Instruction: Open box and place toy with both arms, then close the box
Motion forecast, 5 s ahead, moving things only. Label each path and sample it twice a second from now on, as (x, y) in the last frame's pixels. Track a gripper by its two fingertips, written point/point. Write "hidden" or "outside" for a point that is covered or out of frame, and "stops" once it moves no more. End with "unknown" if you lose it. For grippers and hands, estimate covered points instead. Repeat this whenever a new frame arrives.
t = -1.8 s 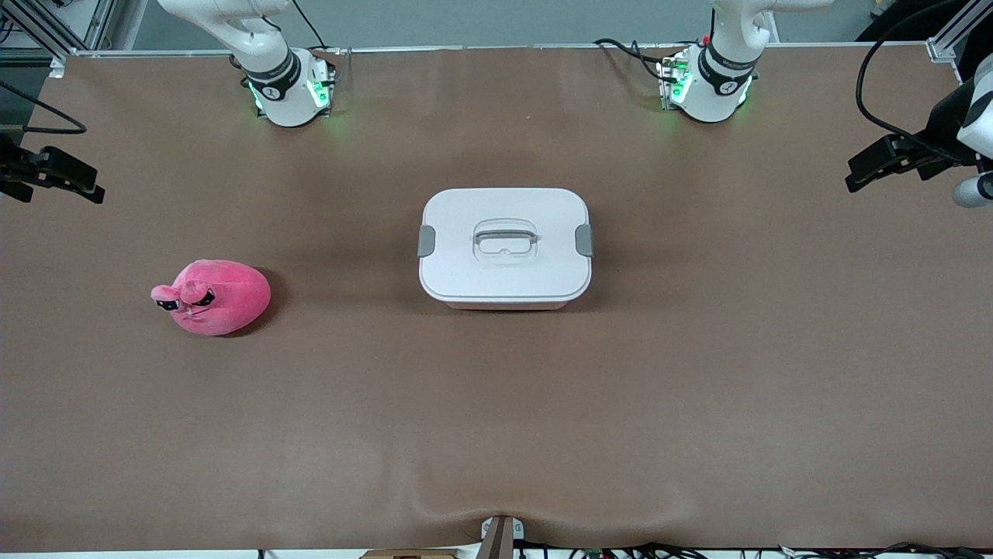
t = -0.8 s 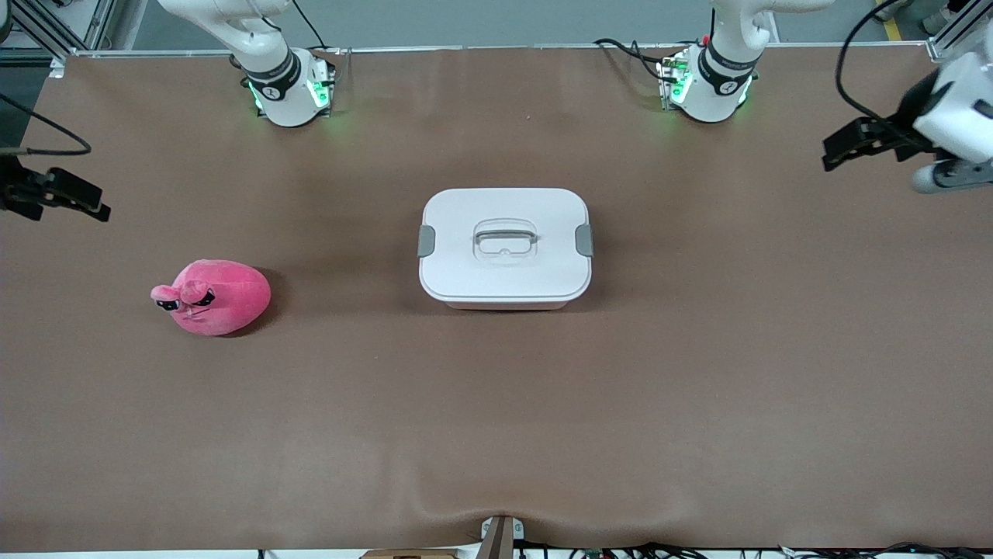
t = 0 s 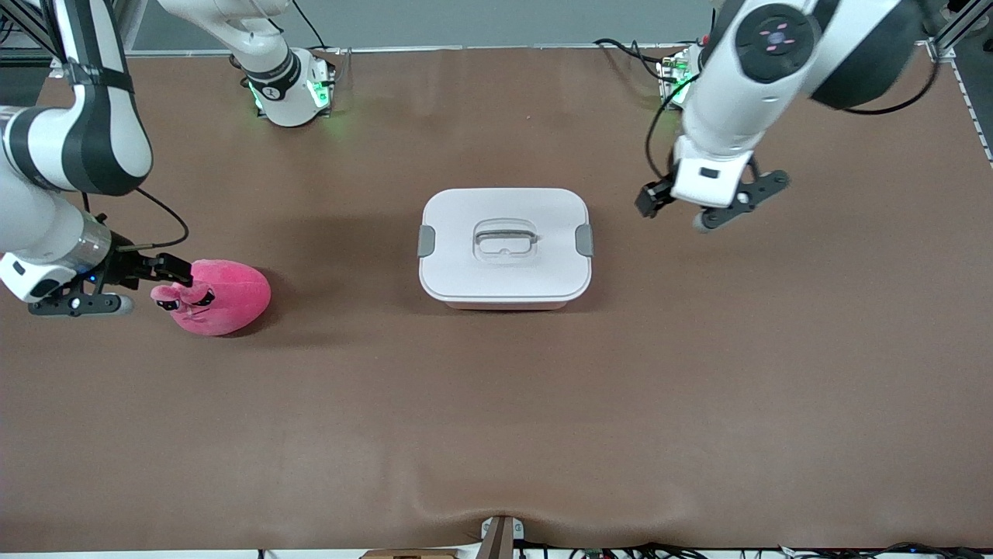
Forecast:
pink plush toy: (214, 297) (214, 297) (214, 297) (213, 300) (211, 304) (201, 304) (219, 300) (231, 296) (245, 292) (258, 287) (281, 279)
robot's left gripper: (653, 212)/(695, 189) (585, 223)/(616, 192) (577, 226)/(601, 190) (579, 228)/(598, 190) (572, 245)/(584, 204) (555, 247)/(563, 207) (550, 254)/(556, 210) (535, 249)/(536, 208) (514, 250)/(512, 215) (508, 246)/(507, 221) (507, 238)/(507, 235)
robot's right gripper: (137, 284)/(187, 281) (156, 297)/(201, 294) (169, 295)/(204, 293) (189, 295)/(196, 294) (168, 292)/(171, 291) (154, 289)/(157, 288) (177, 282)/(180, 281) (200, 278)/(203, 277) (204, 275)/(207, 273) (222, 268)/(225, 266) (248, 260)/(251, 258)

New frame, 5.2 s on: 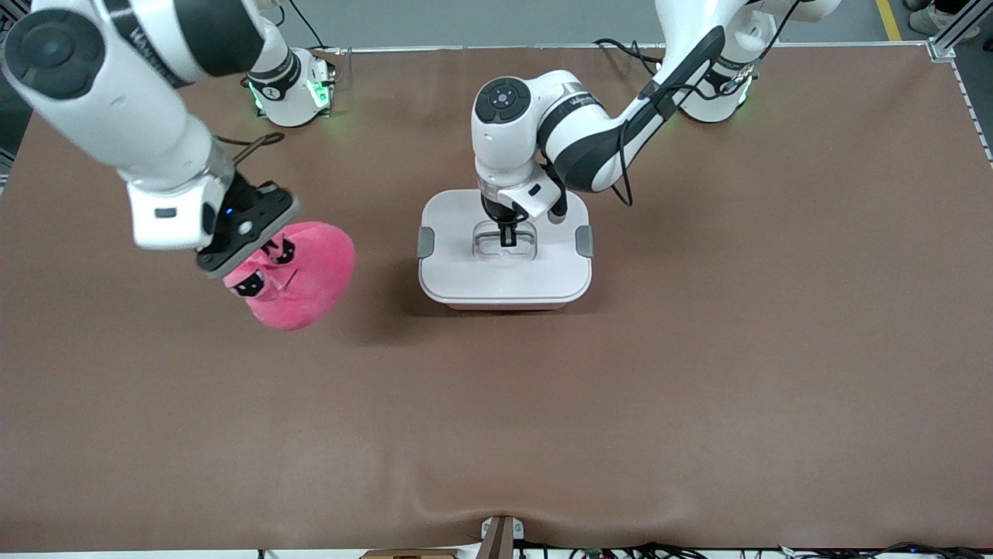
pink plush toy: (293, 275) (322, 248) (357, 242) (393, 237) (427, 232) (442, 235) (456, 238) (490, 248) (518, 256) (518, 256) hidden
white box lid with handle: (504, 247) (517, 253) (592, 263) (667, 272) (737, 281) (751, 283) (763, 284) (753, 282) (731, 279) (650, 268) (567, 253)
robot's left gripper: (507, 239)/(507, 236) (519, 242)/(519, 239) (593, 247)/(593, 243) (686, 270)/(687, 266) (757, 281)/(758, 277) (778, 286)/(780, 283) (780, 287)/(782, 283) (779, 286)/(781, 283) (753, 282)/(755, 279) (671, 269)/(672, 265) (573, 248)/(573, 244)
robot's right gripper: (267, 249)/(270, 246) (303, 210)/(306, 207) (344, 192)/(345, 188) (390, 189)/(390, 186) (426, 192)/(425, 189) (450, 200)/(449, 197) (456, 200)/(455, 198) (460, 211)/(453, 190) (415, 241)/(410, 193) (307, 275)/(322, 223) (187, 277)/(230, 231)

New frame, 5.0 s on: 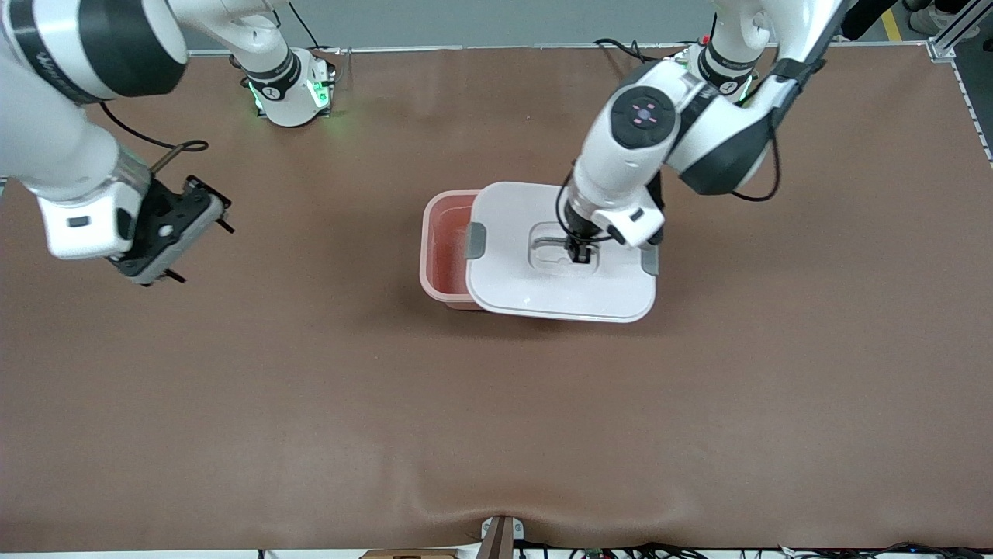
white box lid with handle: (562, 252) (521, 250) (507, 248) stops
robot's left gripper: (569, 247)/(569, 244) (525, 240)/(524, 237) (508, 238)/(508, 235) (506, 238)/(506, 235) (504, 238)/(504, 235) (507, 238)/(507, 235) (512, 253)/(514, 232) (579, 297)/(592, 252) (675, 288)/(703, 244) (753, 246)/(798, 208) (855, 190)/(920, 167)
robot's right gripper: (181, 276)/(226, 231) (88, 260)/(149, 236) (71, 230)/(131, 229) (61, 227)/(120, 229) stops

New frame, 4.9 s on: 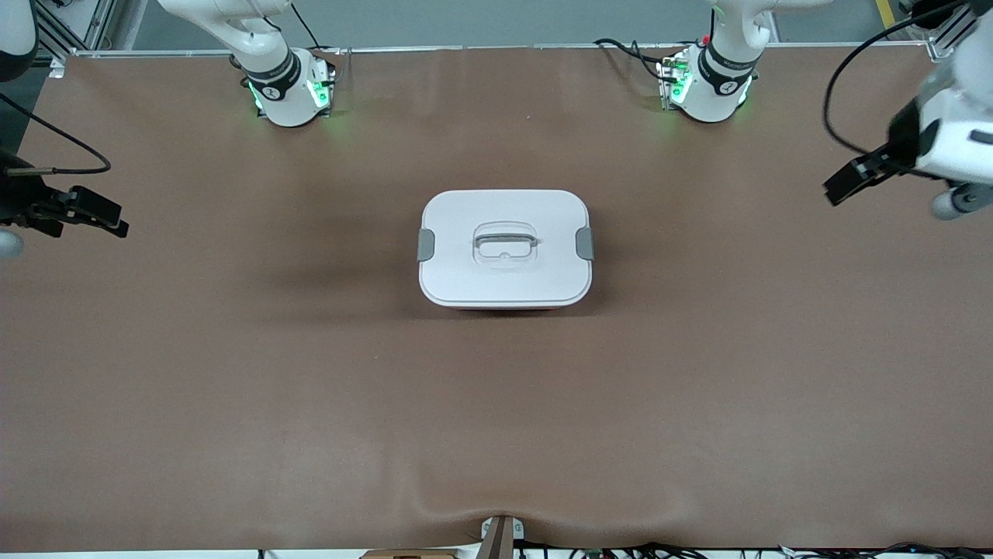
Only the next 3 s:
robot's left gripper: (832, 200)/(892, 172) (877, 164)/(944, 155) (851, 171)/(919, 166) (818, 176)/(884, 168) (814, 173)/(881, 165) (826, 167)/(893, 164) (833, 167)/(901, 162)

